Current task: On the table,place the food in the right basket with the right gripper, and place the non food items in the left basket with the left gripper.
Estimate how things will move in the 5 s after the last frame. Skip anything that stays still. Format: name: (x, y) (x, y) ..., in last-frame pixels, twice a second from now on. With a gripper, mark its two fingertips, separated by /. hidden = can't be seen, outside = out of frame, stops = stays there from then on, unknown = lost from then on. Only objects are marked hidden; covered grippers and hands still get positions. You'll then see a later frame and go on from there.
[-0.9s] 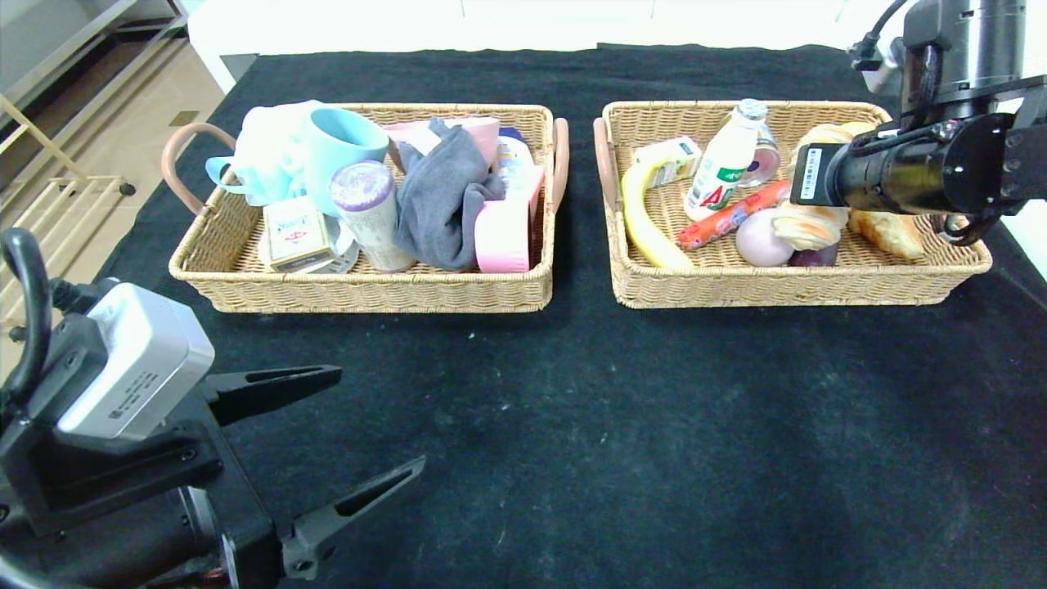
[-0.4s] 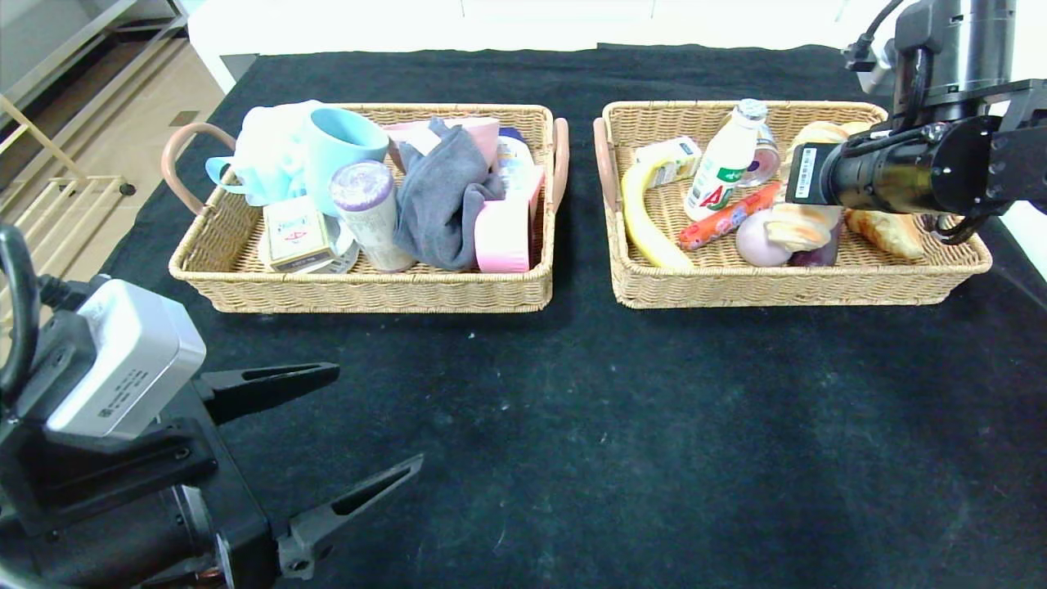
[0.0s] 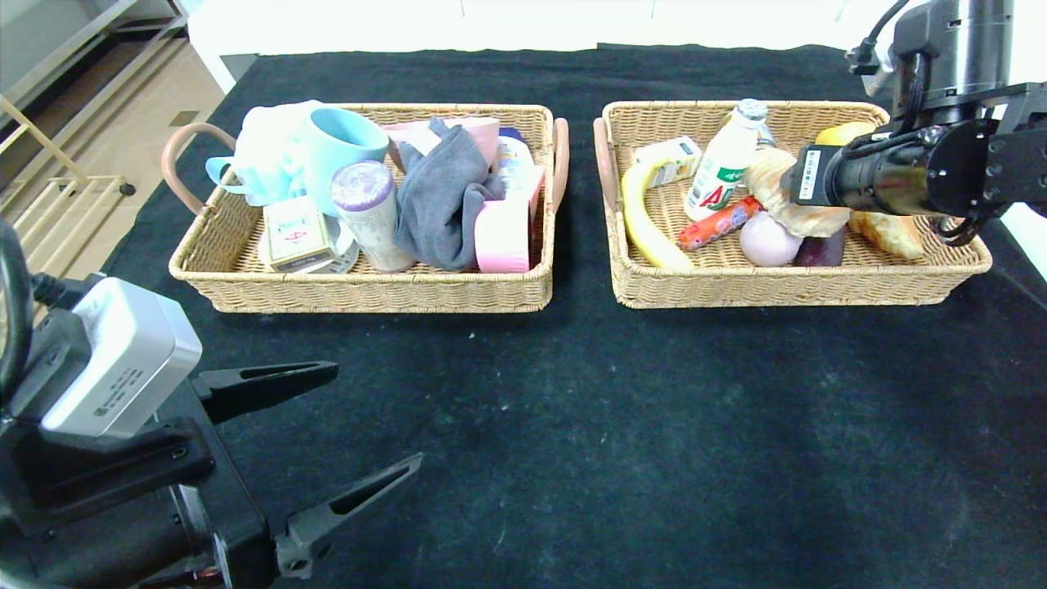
robot's left gripper: (341, 373)/(421, 465) (341, 374)/(421, 466) (341, 374)/(421, 467) (342, 374)/(422, 466) (315, 346)/(405, 422) (196, 328)/(306, 381) outside/(123, 437) outside outside stops
robot's right gripper: (779, 183)/(845, 187) (770, 184)/(851, 189) (762, 181)/(849, 186) (763, 204)/(858, 206) (817, 245)/(919, 244) (980, 312)/outside outside outside stops

